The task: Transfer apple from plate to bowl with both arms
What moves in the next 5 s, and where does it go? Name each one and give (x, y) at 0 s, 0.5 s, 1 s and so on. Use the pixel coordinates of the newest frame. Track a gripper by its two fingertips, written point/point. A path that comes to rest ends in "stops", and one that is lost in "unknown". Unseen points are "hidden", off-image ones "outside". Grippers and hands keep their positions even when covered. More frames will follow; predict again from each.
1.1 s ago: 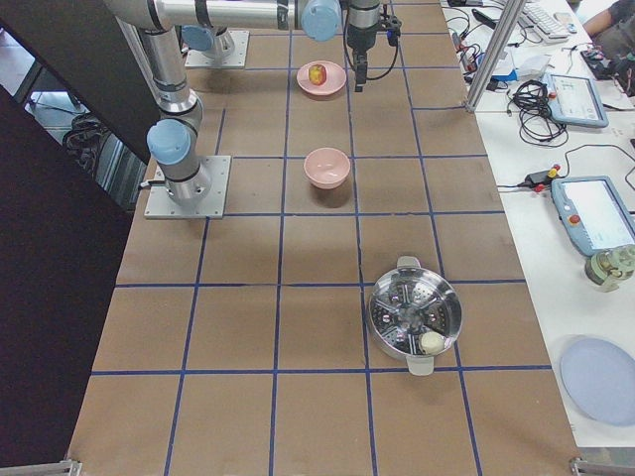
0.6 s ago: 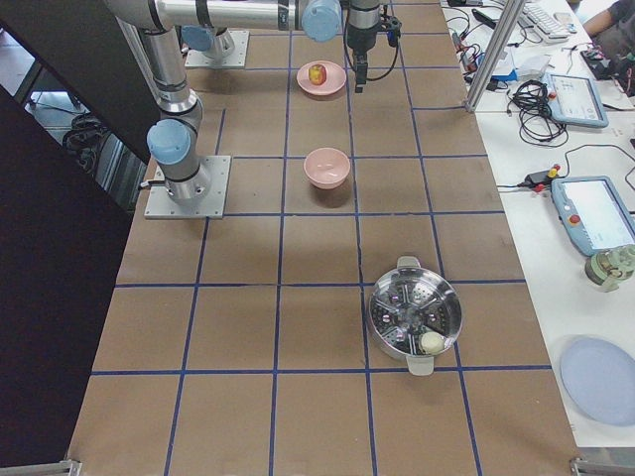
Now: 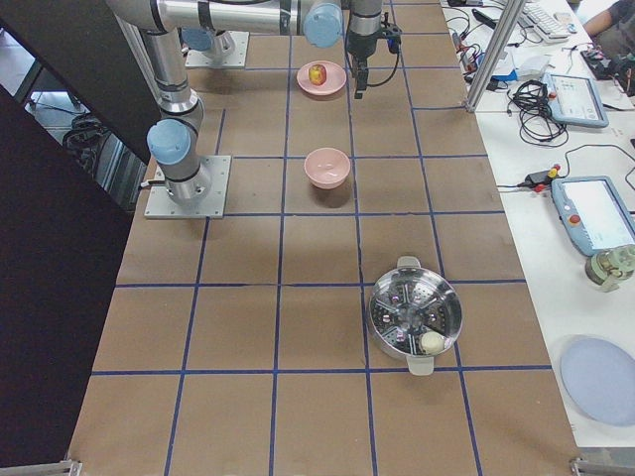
red-yellow apple: (317, 74) hidden hidden (317, 74) (322, 66) (329, 52) (330, 30) hidden hidden hidden hidden
pink bowl: (326, 168) (326, 168) (326, 168) (326, 168) (332, 158) (338, 141) (337, 120) (333, 119) stops
left gripper: outside outside (319, 66)/(319, 58) (319, 76)/(319, 68) (323, 72)/(323, 64) (329, 58)/(329, 50) (330, 37)/(330, 28) (331, 46)/(331, 37) (332, 62)/(331, 54) (333, 84)/(331, 76) (334, 107)/(331, 97)
right gripper: (358, 99)/(358, 91) (346, 147)/(348, 138) (337, 182)/(339, 173) (331, 187)/(333, 181) (334, 178)/(335, 173) (339, 160)/(340, 155) (336, 137)/(337, 132) (340, 135)/(342, 128) (346, 136)/(348, 128) (350, 133)/(352, 125) (354, 129)/(356, 121)

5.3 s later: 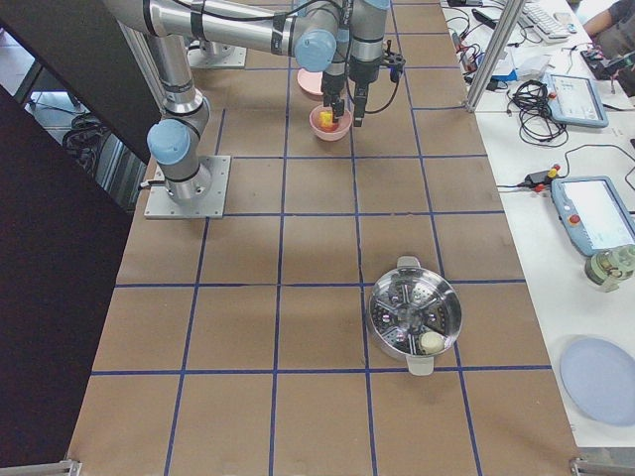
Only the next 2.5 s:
left gripper: (335, 122)/(330, 112) (334, 84)/(332, 76) outside outside outside outside
right gripper: (357, 127)/(358, 118) (356, 125)/(357, 117) (357, 116)/(358, 108) (359, 106)/(359, 98) (360, 96)/(360, 88) (360, 95)/(360, 87)

